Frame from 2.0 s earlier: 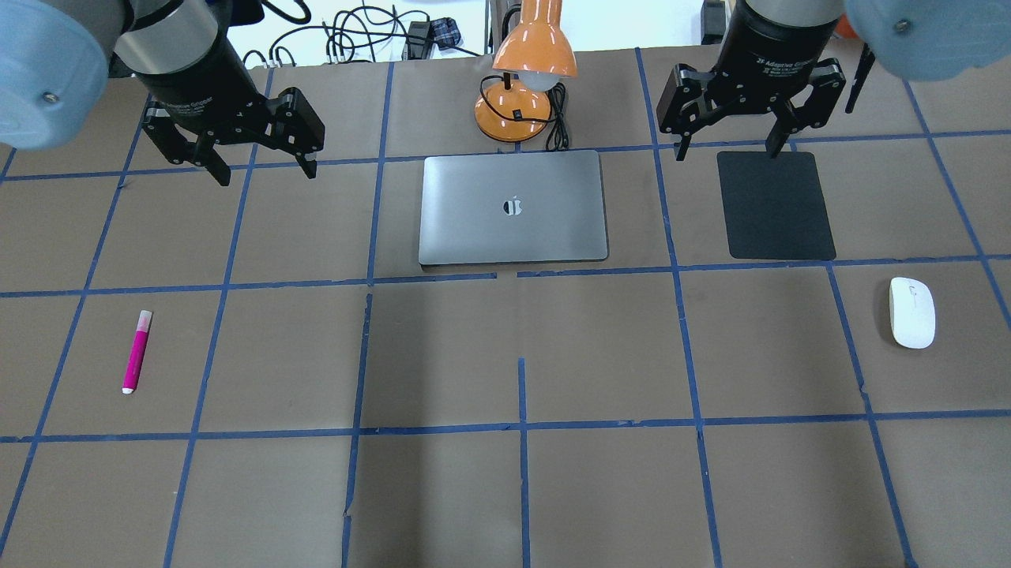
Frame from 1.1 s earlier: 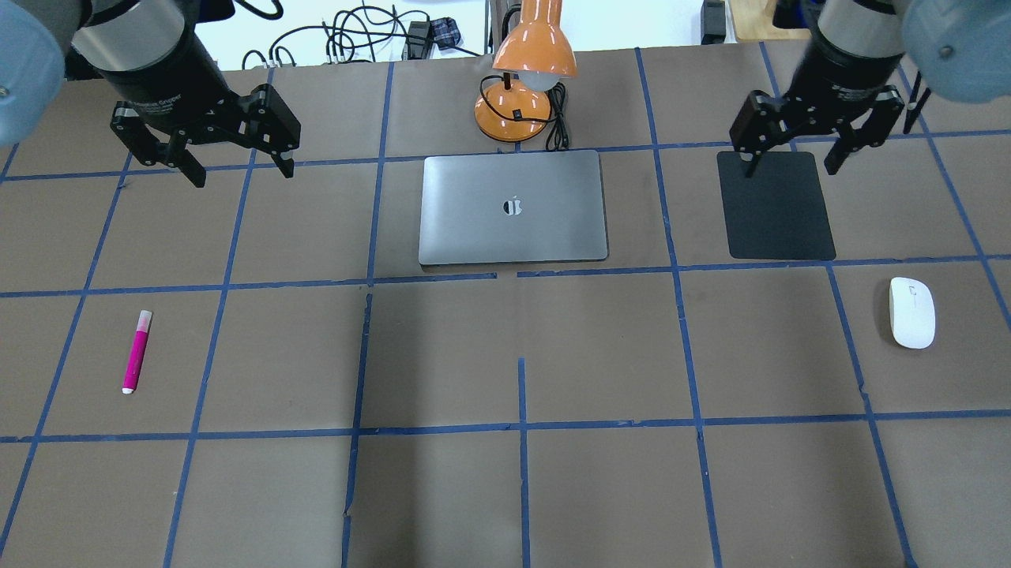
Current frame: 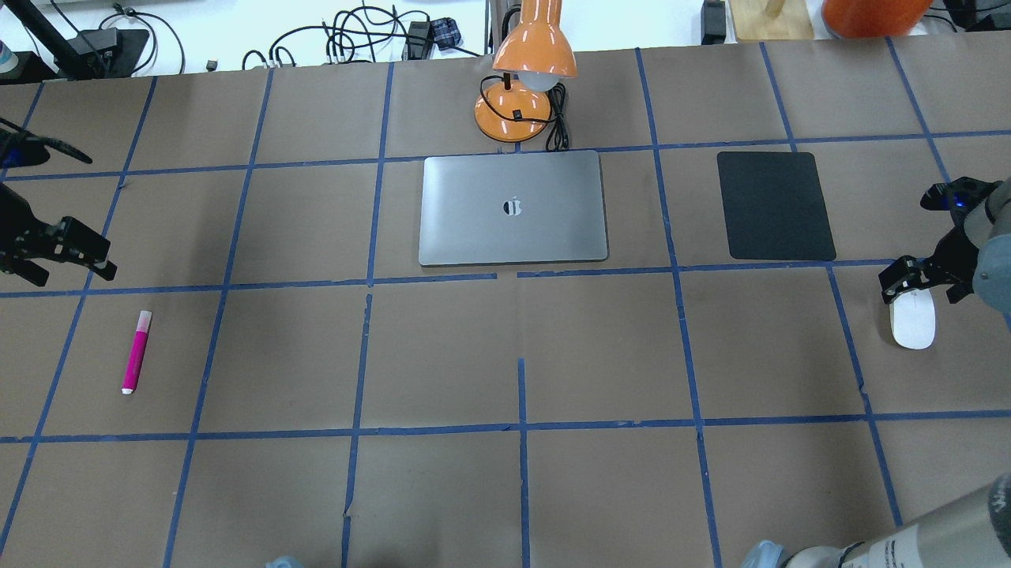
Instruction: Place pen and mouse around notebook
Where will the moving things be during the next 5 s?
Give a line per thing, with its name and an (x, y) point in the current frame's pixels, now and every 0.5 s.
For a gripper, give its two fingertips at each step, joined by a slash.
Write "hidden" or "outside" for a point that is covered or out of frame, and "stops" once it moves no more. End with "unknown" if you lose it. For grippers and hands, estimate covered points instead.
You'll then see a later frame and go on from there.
pink marker pen: (137, 352) (137, 352) (137, 352) (134, 351) (130, 349) (162, 317) (253, 287) (346, 284) (425, 293) (511, 324) (523, 334)
white computer mouse: (912, 312) (912, 312) (916, 307) (865, 268) (806, 225) (785, 201) stops
robot's left gripper: (49, 277)/(113, 270) (90, 333)/(143, 335) (106, 354)/(157, 349) (124, 357)/(153, 355) (129, 354)/(139, 353) (148, 330)/(159, 327) (247, 291)/(256, 283) (381, 294)/(386, 284) (470, 313)/(472, 303) (518, 333)/(519, 323) (525, 348)/(527, 323)
robot's right gripper: (888, 295)/(949, 295) (877, 313)/(937, 314) (889, 310)/(930, 310) (857, 250)/(898, 248) (774, 214)/(812, 212) (766, 202)/(802, 200) (758, 201)/(806, 198) (765, 178)/(824, 174) (722, 173)/(789, 166) (702, 173)/(776, 167) (702, 163)/(778, 160)

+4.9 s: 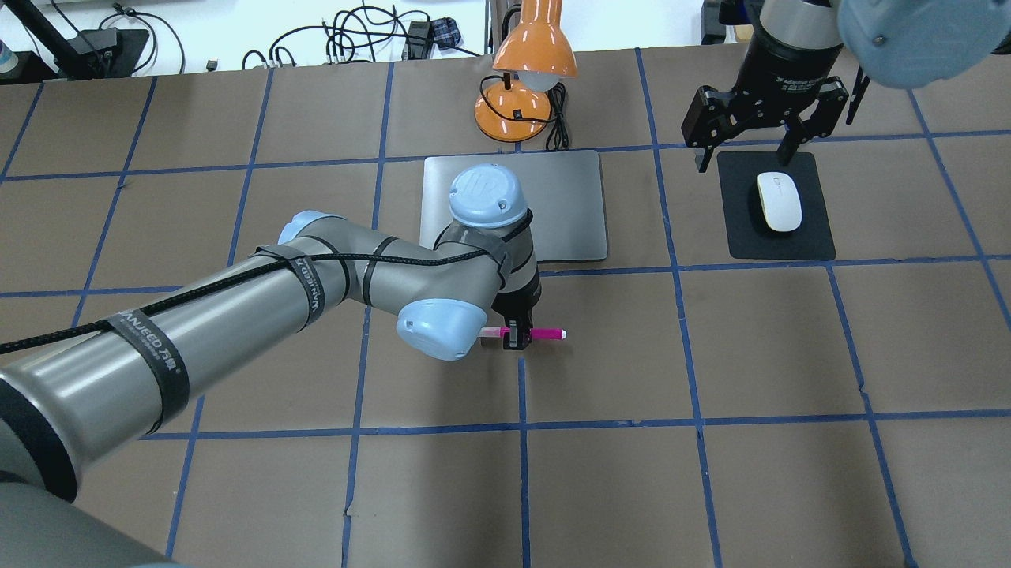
robot's left gripper: (526, 344)/(527, 328) (502, 341)/(526, 291) (427, 295)/(487, 267) (286, 254)/(361, 239) (219, 244)/(298, 227) (234, 245)/(313, 230) (237, 219)/(319, 204) (233, 206)/(315, 192) stops
robot's right gripper: (702, 163)/(777, 160) (689, 172)/(769, 173) (672, 175)/(761, 176) (675, 175)/(764, 174) (669, 159)/(755, 157) (669, 152)/(755, 150) stops

